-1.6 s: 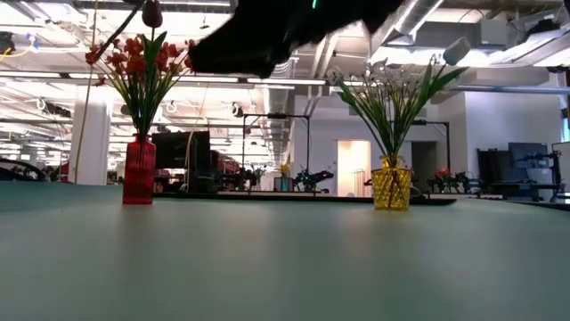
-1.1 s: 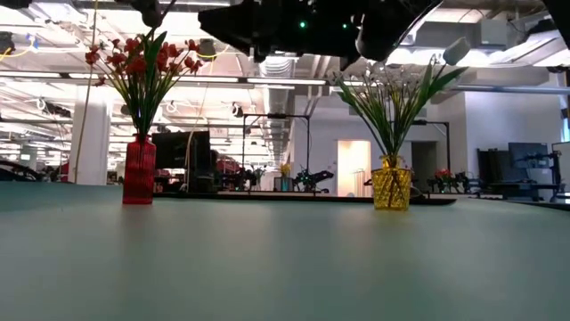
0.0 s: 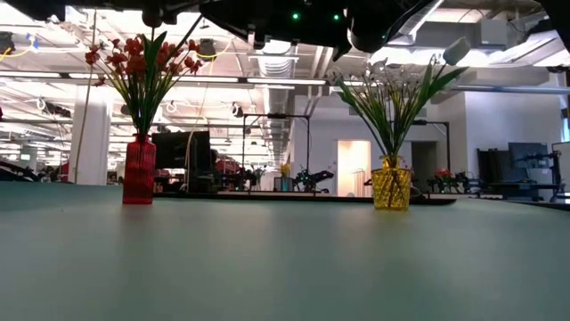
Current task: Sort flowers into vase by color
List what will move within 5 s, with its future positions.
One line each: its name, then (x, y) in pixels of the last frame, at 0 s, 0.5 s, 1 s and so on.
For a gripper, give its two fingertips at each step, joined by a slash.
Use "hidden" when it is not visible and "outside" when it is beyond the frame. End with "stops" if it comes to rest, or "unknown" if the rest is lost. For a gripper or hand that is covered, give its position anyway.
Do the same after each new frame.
red tulip with green stem: (206, 11) (214, 8) (223, 5) (193, 29) (191, 39) (189, 48) stops
robot's left gripper: outside (211, 10)/(210, 7) (163, 73)/(156, 64) (131, 111)/(129, 106) (123, 112)/(124, 112) (118, 131)/(118, 131) (121, 123)/(121, 123) (121, 123)/(121, 123) (122, 133)/(124, 134) (117, 140)/(134, 143) (114, 157)/(135, 163)
robot's right gripper: (202, 8)/(204, 12) (202, 13)/(202, 13) (206, 25)/(206, 25) (172, 65)/(172, 65) (174, 73)/(174, 73) (173, 84)/(174, 84) (174, 92)/(174, 92) (178, 85)/(179, 85) (179, 86)/(180, 86) stops

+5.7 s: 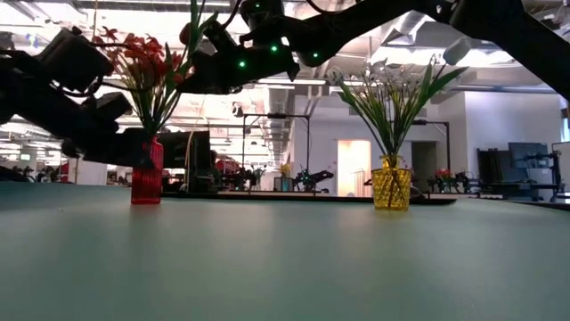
red ribbed glass vase with red flowers: (147, 170) (151, 170) (151, 170) (152, 170) (155, 169) (166, 165) (166, 168) (166, 168) (169, 154) (173, 140) (171, 144)
red tulip with green stem: (191, 49) (192, 49) (193, 49) (194, 46) (199, 30) (203, 27) (206, 27) (214, 15) (233, 11) (251, 8) (245, 4)
robot's left gripper: (133, 164)/(152, 168) (144, 160)/(161, 162) (151, 158)/(167, 158) (157, 158)/(169, 158) (162, 157)/(172, 157) (176, 147)/(182, 145) (177, 154)/(181, 150) (177, 155)/(181, 152) (185, 141)/(184, 135) (189, 123)/(182, 111) (188, 128)/(180, 116)
robot's right gripper: (180, 89)/(180, 89) (180, 89)/(180, 89) (179, 86)/(179, 87) (181, 83)/(181, 84) (185, 71)/(185, 71) (192, 71)/(193, 71) (194, 80)/(195, 80) (206, 56)/(206, 56) (237, 57)/(237, 58) (231, 28)/(232, 29) (225, 27)/(225, 28)

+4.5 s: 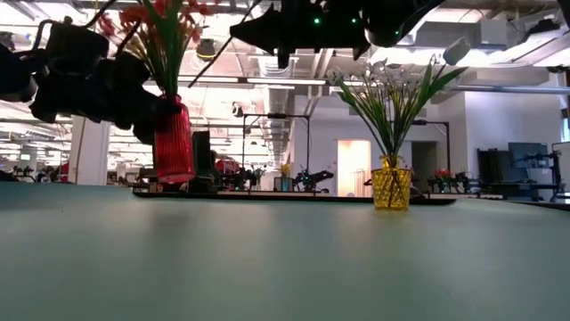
red ribbed glass vase with red flowers: (173, 140) (171, 144) (169, 146) (166, 154) (167, 152) (172, 146) (171, 151) stops
red tulip with green stem: (251, 8) (245, 4) (245, 12) (237, 21) (230, 17) (224, 17) (217, 12) (209, 12) (197, 14) (204, 18) (217, 10)
robot's left gripper: (189, 123)/(182, 111) (188, 128)/(180, 116) (188, 128)/(179, 116) (185, 137)/(177, 126) (185, 137)/(177, 126) (190, 132)/(182, 122) stops
robot's right gripper: (231, 28)/(232, 29) (225, 27)/(225, 28) (221, 39)/(221, 40) (214, 52)/(214, 53) (209, 48)/(210, 48) (207, 42)/(208, 42) (205, 32)/(205, 32) (204, 36)/(204, 37) (192, 35)/(193, 36) (203, 38)/(203, 38) (210, 27)/(210, 28)

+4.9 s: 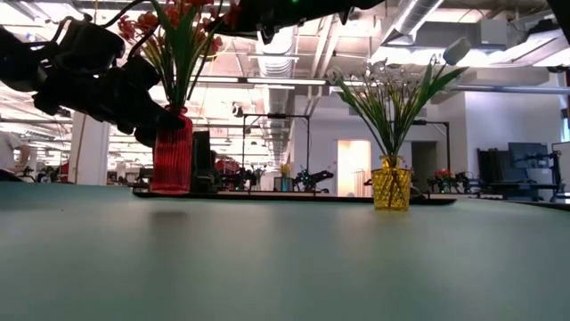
red ribbed glass vase with red flowers: (173, 152) (172, 149) (171, 147) (170, 144) (169, 142) (164, 136) (165, 135) (161, 136) (161, 139) (162, 141) (161, 144)
red tulip with green stem: (218, 11) (214, 9) (210, 8) (207, 6) (198, 7) (207, 9) (184, 8) (205, 14) (206, 21) (198, 30) (193, 40)
robot's left gripper: (191, 135)/(185, 125) (194, 125)/(185, 113) (191, 122)/(179, 109) (191, 123)/(179, 112) (190, 122)/(176, 111) (188, 114)/(170, 101) (189, 110)/(171, 96) (186, 114)/(167, 100) (185, 118)/(167, 105) (186, 122)/(169, 109) (185, 124)/(167, 111)
robot's right gripper: (210, 28)/(211, 29) (204, 27)/(204, 28) (199, 34)/(199, 34) (194, 31)/(195, 31) (190, 19)/(191, 19) (189, 37)/(190, 37) (184, 37)/(184, 38) (189, 48)/(189, 49) (190, 54)/(190, 55) (185, 62)/(185, 63) (178, 85)/(179, 85)

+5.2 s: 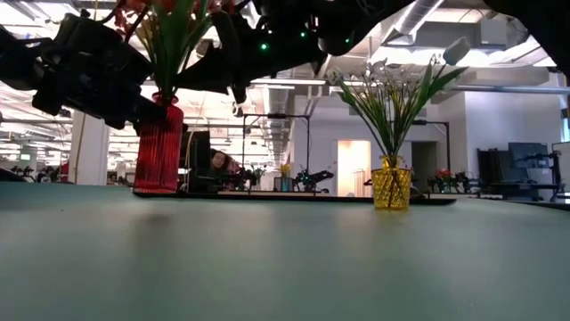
red ribbed glass vase with red flowers: (160, 144) (159, 144) (162, 143) (165, 147) (167, 157) (165, 163) (162, 167) (161, 170) (164, 170) stops
red tulip with green stem: (191, 44) (187, 46) (187, 47) (187, 57) (185, 76) (183, 85) (181, 87) (181, 88) (185, 88) stops
robot's left gripper: (185, 124)/(167, 112) (185, 123)/(167, 111) (186, 123)/(169, 111) (190, 126)/(180, 117) (179, 138)/(188, 135) (170, 149)/(181, 145) (170, 153)/(180, 150) (168, 160)/(178, 157) (165, 157)/(173, 155) (156, 153)/(162, 147) (153, 146)/(152, 132)
robot's right gripper: (178, 87)/(178, 88) (174, 82)/(176, 85) (192, 71)/(200, 86) (247, 71)/(253, 83) (257, 58)/(259, 69) (247, 57)/(249, 69) (244, 53)/(246, 66) (243, 52)/(246, 66) (242, 44)/(252, 65) stops

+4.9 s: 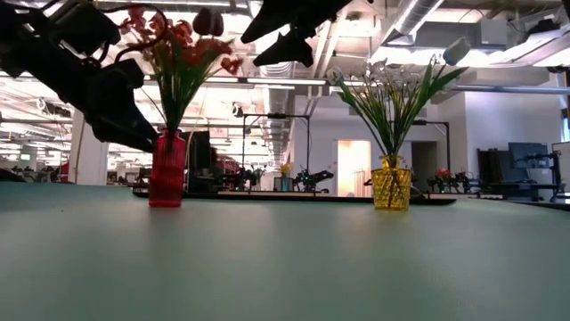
robot's left gripper: (153, 150)/(156, 139) (147, 130)/(145, 108) (111, 108)/(94, 71) (72, 25)/outside (78, 6)/outside (102, 18)/outside (129, 57)/(84, 10) (133, 91)/(90, 56) (135, 86)/(96, 54) (134, 83)/(119, 71) (131, 79)/(131, 79)
robot's right gripper: (242, 39)/(254, 63) (243, 40)/(255, 63) (245, 38)/(256, 63) (270, 20)/(277, 45) (306, 48)/(314, 65) (365, 43)/(364, 66) (391, 86)/(388, 104) (411, 108)/(408, 123) (423, 137)/(423, 138) (431, 138)/(430, 140) (431, 138)/(430, 142)

